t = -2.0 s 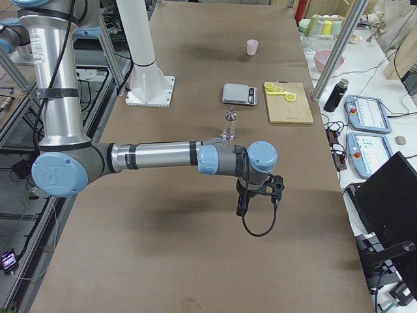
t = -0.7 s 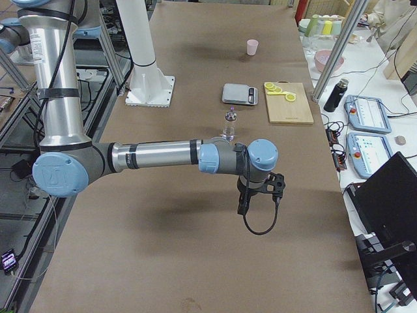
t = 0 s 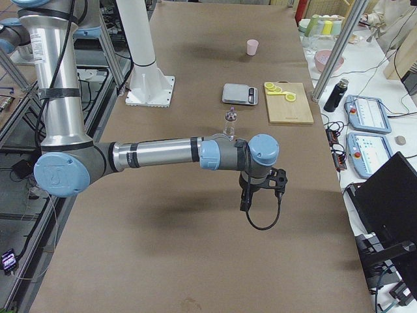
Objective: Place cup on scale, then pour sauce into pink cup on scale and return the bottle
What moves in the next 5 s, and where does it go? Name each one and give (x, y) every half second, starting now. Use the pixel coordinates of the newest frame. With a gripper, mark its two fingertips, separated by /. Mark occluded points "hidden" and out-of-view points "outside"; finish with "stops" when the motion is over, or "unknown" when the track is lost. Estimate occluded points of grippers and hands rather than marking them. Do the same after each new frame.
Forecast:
pink cup: (252, 47) (252, 47) (252, 47) (252, 47) (252, 47) (252, 47) (252, 47) (252, 46) (252, 52) (252, 57) (252, 63)
robot's left gripper: outside outside outside/(250, 5) (251, 22)/(253, 28) (250, 34)/(252, 41) (250, 37)/(252, 44) (249, 42)/(251, 46) (250, 44)/(250, 44) (256, 34)/(256, 35) (255, 39)/(256, 39) (249, 61)/(249, 62)
robot's right gripper: (246, 185)/(243, 207) (246, 185)/(244, 207) (246, 185)/(244, 207) (248, 184)/(245, 206) (248, 185)/(246, 207) (248, 184)/(246, 206) (248, 184)/(246, 206) (249, 183)/(247, 205) (254, 175)/(253, 197) (258, 163)/(259, 184) (258, 160)/(260, 181)

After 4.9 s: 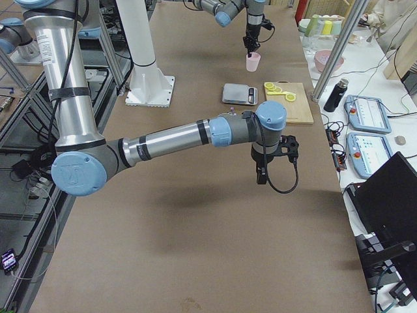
pink cup: (253, 62) (248, 70) (243, 78) (238, 85) (238, 85) hidden hidden hidden (238, 85) stops
robot's left gripper: (249, 58)/(249, 58) (243, 74)/(243, 74) (237, 80)/(237, 80) (235, 81)/(236, 82) (235, 75)/(240, 79) (235, 57)/(243, 63) (236, 49)/(243, 55) stops
robot's right gripper: (258, 161)/(260, 182) (258, 160)/(260, 181) (258, 160)/(260, 181) (258, 159)/(260, 180) (259, 155)/(262, 176) (261, 143)/(265, 163) (247, 113)/(250, 130) (232, 100)/(236, 116) (220, 102)/(223, 117) (215, 107)/(218, 121) (216, 115)/(219, 128)

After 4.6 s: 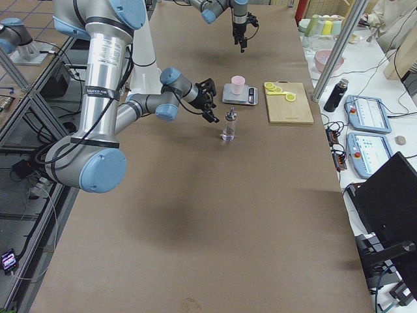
clear glass sauce bottle with metal spout: (229, 126) (229, 126) (229, 126) (229, 126) (229, 126) (230, 125) (232, 124) (235, 120) (241, 108) (244, 102) (244, 97)
robot's left gripper: (237, 47)/(242, 54) (237, 47)/(242, 55) (237, 47)/(243, 55) (238, 48)/(243, 55) (239, 49)/(244, 56) (239, 50)/(244, 57) (239, 50)/(244, 57) (241, 48)/(246, 56) (248, 38)/(253, 46) (256, 24)/(257, 32) (257, 18)/(258, 27)
robot's right gripper: (215, 109)/(218, 122) (216, 116)/(220, 129) (219, 117)/(223, 129) (222, 119)/(227, 131) (227, 120)/(231, 131) (231, 120)/(235, 131) (234, 120)/(238, 129) (239, 117)/(243, 124) (245, 106)/(251, 109) (246, 100)/(252, 100) (246, 97)/(252, 94)

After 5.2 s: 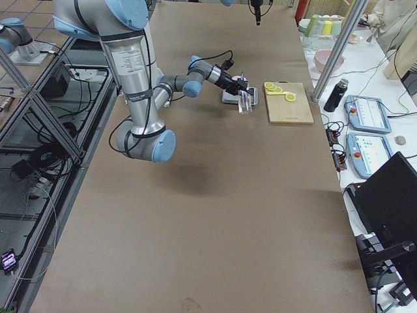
clear glass sauce bottle with metal spout: (244, 95) (245, 94) (246, 93) (247, 92) (248, 91) (248, 91) (249, 93) (250, 100) (251, 107) (252, 116) (254, 134)
robot's right gripper: (246, 97)/(251, 92) (245, 99)/(250, 93) (247, 96)/(252, 88) (249, 95)/(253, 85) (251, 94)/(254, 83) (252, 93)/(254, 82) (251, 94)/(254, 85) (248, 99)/(253, 93) (251, 102)/(257, 100) (257, 126)/(262, 130) (264, 147)/(269, 156)

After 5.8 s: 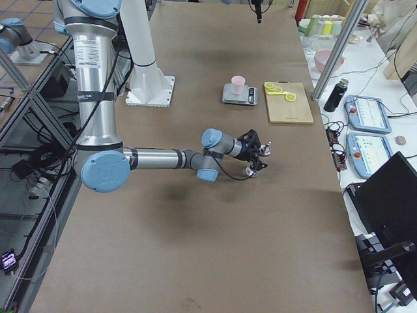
robot's left gripper: (257, 16)/(259, 25) (257, 16)/(259, 25) (257, 16)/(259, 25) (257, 16)/(259, 25) (257, 16)/(259, 25) (257, 16)/(259, 25) (257, 16)/(259, 25) (258, 15)/(259, 23) (260, 2)/(262, 10) outside outside
robot's right gripper: (263, 156)/(266, 166) (263, 157)/(266, 167) (260, 155)/(265, 168) (247, 157)/(252, 173) (235, 154)/(240, 171) (234, 148)/(239, 168) (254, 138)/(256, 162) (259, 151)/(261, 174) (244, 184)/(244, 206) (228, 202)/(227, 225) (226, 203)/(223, 227)

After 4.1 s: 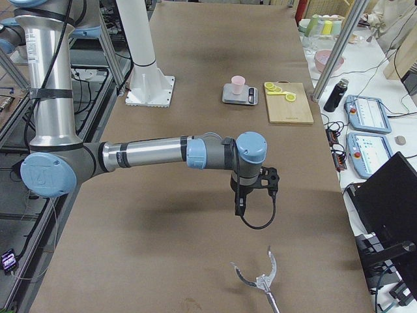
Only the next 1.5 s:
robot's left gripper: outside/(261, 7) outside outside outside
robot's right gripper: (240, 188)/(239, 211) (228, 202)/(226, 226) stops

